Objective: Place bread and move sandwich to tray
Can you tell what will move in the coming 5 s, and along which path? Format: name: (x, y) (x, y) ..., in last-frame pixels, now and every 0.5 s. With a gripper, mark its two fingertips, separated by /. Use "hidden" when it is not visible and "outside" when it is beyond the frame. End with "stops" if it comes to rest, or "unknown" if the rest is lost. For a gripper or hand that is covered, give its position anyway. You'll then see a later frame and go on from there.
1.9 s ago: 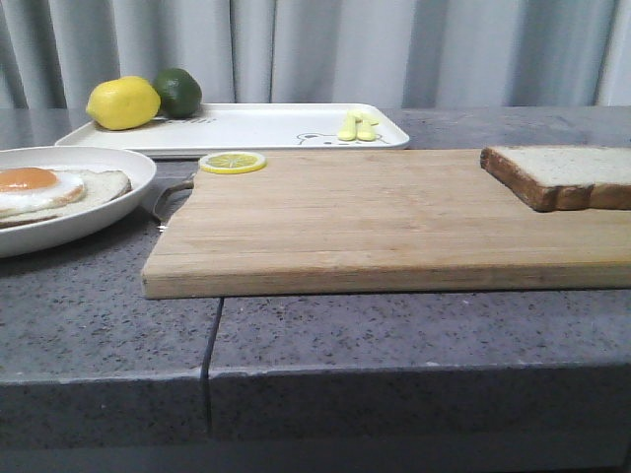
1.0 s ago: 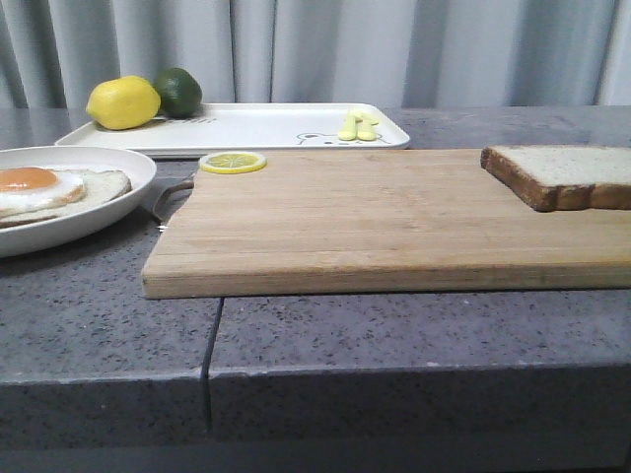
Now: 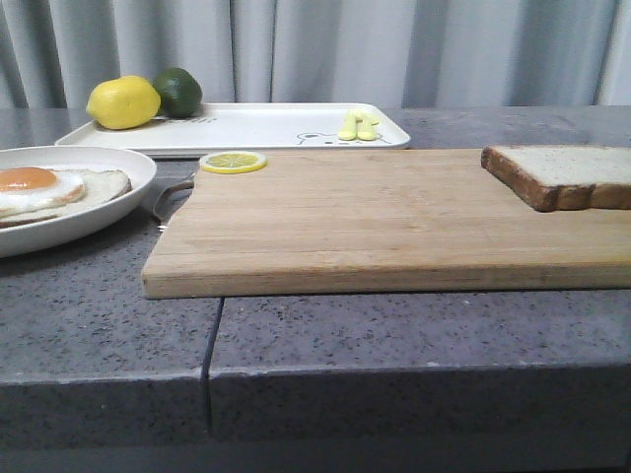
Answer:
bread slice with brown crust: (566, 177) (566, 177) (564, 177) (561, 146) hidden (237, 2) (140, 40) (43, 97) (42, 131) (43, 144) (52, 156)
robot's right gripper: outside outside outside outside outside outside outside (97, 68)/(111, 83) (96, 101)/(110, 114) (100, 116)/(118, 131) (102, 105)/(152, 143)

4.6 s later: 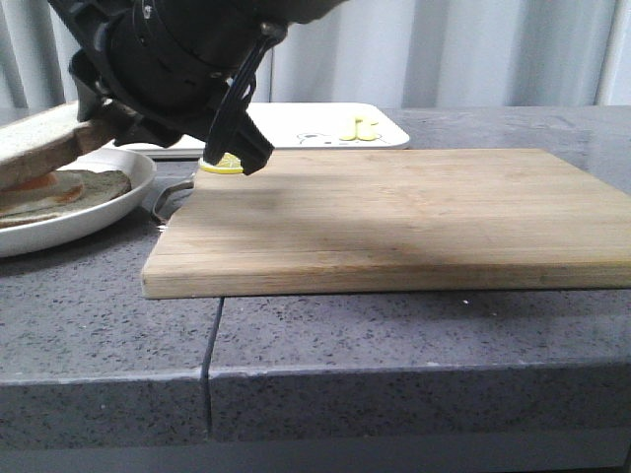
bread slice with brown crust: (43, 147) (55, 159) (59, 164) stops
robot's right gripper: (97, 112)/(126, 136) (104, 106)/(154, 143) outside/(204, 23) outside outside outside stops

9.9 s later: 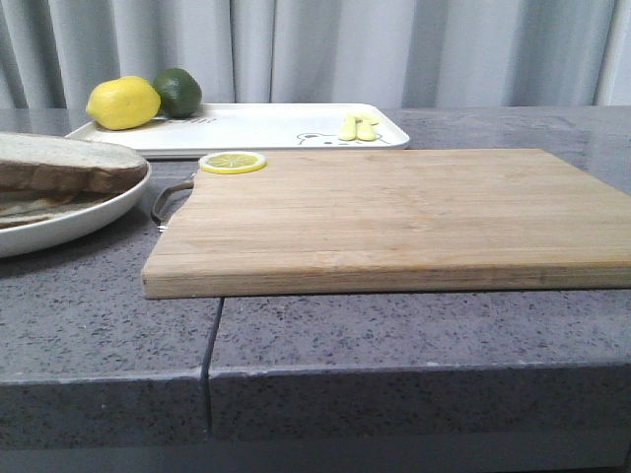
bread slice with brown crust: (56, 166) (69, 128) (94, 8) (156, 9) (219, 11) (233, 53) (241, 70) (243, 79) (243, 87) (244, 93) (244, 98)
round white plate: (51, 201) (63, 170) (84, 41) (145, 40) (206, 40) (221, 80) (230, 94) (231, 102) (230, 111) (230, 116) (231, 120)
fried egg: (28, 195) (39, 160) (59, 30) hidden hidden hidden hidden hidden hidden hidden hidden
pale flat bread slice: (50, 201) (59, 172) (74, 38) hidden hidden hidden hidden hidden hidden hidden hidden
robot's left gripper: outside outside outside outside (168, 9)/(169, 8) (182, 56)/(183, 55) (191, 64)/(192, 63) (193, 71)/(194, 69) (193, 76)/(194, 75) (193, 87)/(195, 86) (195, 94)/(196, 93)

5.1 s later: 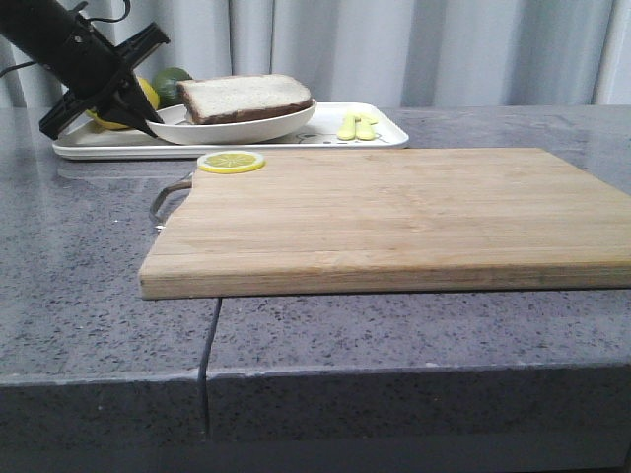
robot's left gripper: (195, 94)/(197, 93) (191, 99)/(204, 87) (190, 100)/(205, 85) (167, 73)/(184, 61) outside outside outside outside outside outside outside

